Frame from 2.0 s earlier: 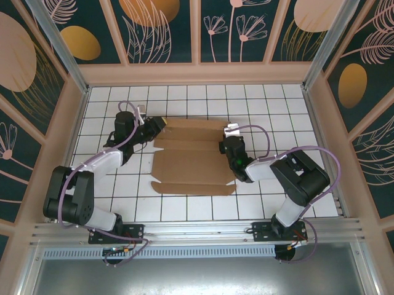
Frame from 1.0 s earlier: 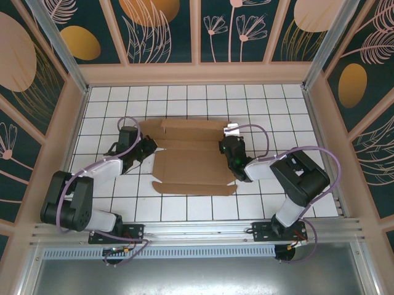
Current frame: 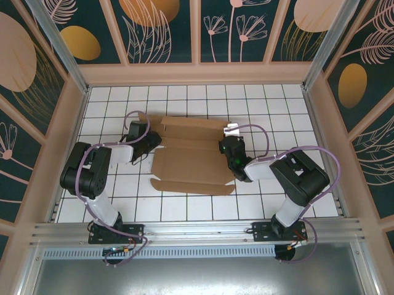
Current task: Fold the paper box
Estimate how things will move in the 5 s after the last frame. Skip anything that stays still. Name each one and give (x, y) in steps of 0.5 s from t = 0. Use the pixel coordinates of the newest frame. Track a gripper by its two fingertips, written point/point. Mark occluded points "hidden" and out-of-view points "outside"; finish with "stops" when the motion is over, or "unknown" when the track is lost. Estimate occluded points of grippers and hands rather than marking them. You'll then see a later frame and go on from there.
brown cardboard box: (190, 155) (189, 154) (188, 152) (189, 152) (190, 151) (192, 150) (194, 148) (194, 148) (192, 147) (192, 148) (190, 141)
robot's left gripper: (153, 143)/(158, 138) (159, 136)/(164, 133) (169, 139)/(173, 135) (158, 131)/(163, 127) (121, 131)/(127, 127) (125, 119)/(132, 116) (143, 121)/(149, 119) (146, 119)/(153, 116) (150, 119)/(156, 115) (145, 115)/(151, 111) (128, 127)/(134, 121)
robot's right gripper: (229, 134)/(230, 134) (228, 133)/(230, 133) (228, 133)/(229, 133) (228, 132)/(230, 132) (228, 131)/(229, 131) (223, 127)/(225, 127) (225, 125)/(226, 125) (224, 124)/(225, 124) (224, 126)/(225, 125) (225, 125)/(226, 125) (225, 118)/(226, 118)

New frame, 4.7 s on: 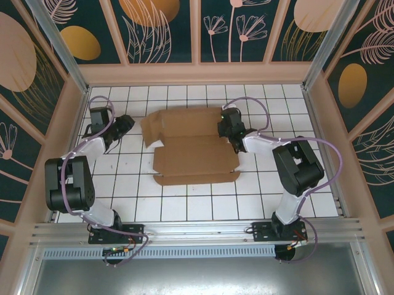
brown cardboard box: (191, 146) (189, 138) (189, 136) (192, 137) (193, 135) (192, 133) (188, 132) (185, 135) (185, 135) (187, 138) (190, 141)
robot's left gripper: (127, 126)/(132, 121) (132, 131)/(137, 125) (123, 127)/(129, 122) (139, 125)/(144, 121) (151, 118)/(157, 115) (147, 116)/(155, 113) (152, 115)/(159, 113) (173, 165)/(180, 164) (118, 115)/(125, 111) (126, 128)/(130, 124) (149, 115)/(152, 112)
robot's right gripper: (226, 123)/(227, 123) (223, 116)/(224, 116) (219, 116)/(221, 116) (219, 115)/(220, 115) (220, 115)/(221, 115) (220, 115)/(221, 115) (219, 118)/(220, 118) (220, 118)/(221, 118) (221, 121)/(222, 121) stops

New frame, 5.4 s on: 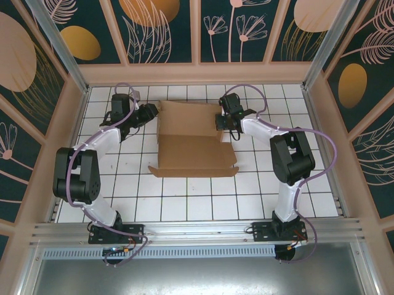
brown cardboard box: (194, 141) (197, 142) (199, 144) (199, 145) (192, 141) (189, 144) (187, 146) (184, 146) (184, 147) stops
robot's left gripper: (154, 112)/(158, 110) (153, 113)/(159, 110) (152, 123)/(158, 120) (149, 128)/(158, 123) (148, 140)/(157, 135) (132, 127)/(140, 124) (131, 129)/(143, 127) (137, 123)/(138, 123) (142, 121)/(144, 121) (130, 117)/(145, 112) (105, 132)/(111, 128)

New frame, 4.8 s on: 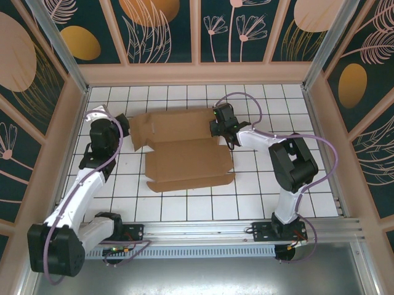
robot's left gripper: (109, 120)/(120, 115) (119, 137)/(124, 131) (134, 137)/(140, 133) (142, 132)/(150, 130) (140, 128)/(148, 126) (132, 128)/(138, 126) (153, 156)/(156, 155) (151, 159)/(152, 158) (151, 159)/(153, 158) (125, 121)/(128, 119) (130, 129)/(133, 127)

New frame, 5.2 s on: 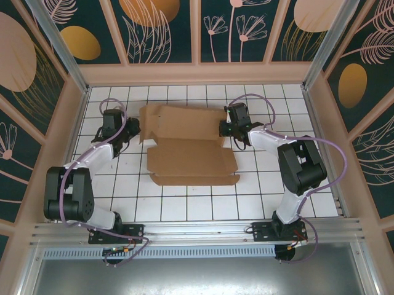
brown cardboard box: (189, 146) (192, 150) (194, 151) (195, 153) (196, 153) (195, 152) (195, 151) (194, 150) (193, 149) stops
robot's left gripper: (135, 126)/(138, 123) (148, 120)/(153, 118) (150, 119)/(157, 117) (153, 123)/(157, 122) (155, 123)/(157, 123) (156, 124)/(157, 124) (157, 125)/(158, 125) (157, 126)/(160, 126) (156, 125)/(159, 125) (156, 127)/(162, 127) (157, 124)/(166, 125)

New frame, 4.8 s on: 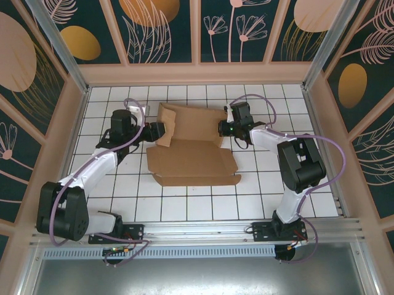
brown cardboard box: (193, 147) (191, 145) (188, 146) (184, 148) (181, 151) (182, 152) (184, 153) (186, 154) (190, 153) stops
robot's left gripper: (157, 125)/(165, 126) (156, 124)/(166, 124) (153, 122)/(156, 122) (152, 122)/(158, 123) (150, 124)/(151, 124) (148, 119)/(149, 119) (147, 127)/(152, 127) (145, 127)/(157, 126) (141, 119)/(154, 118) (148, 119)/(160, 116) (148, 123)/(156, 120)

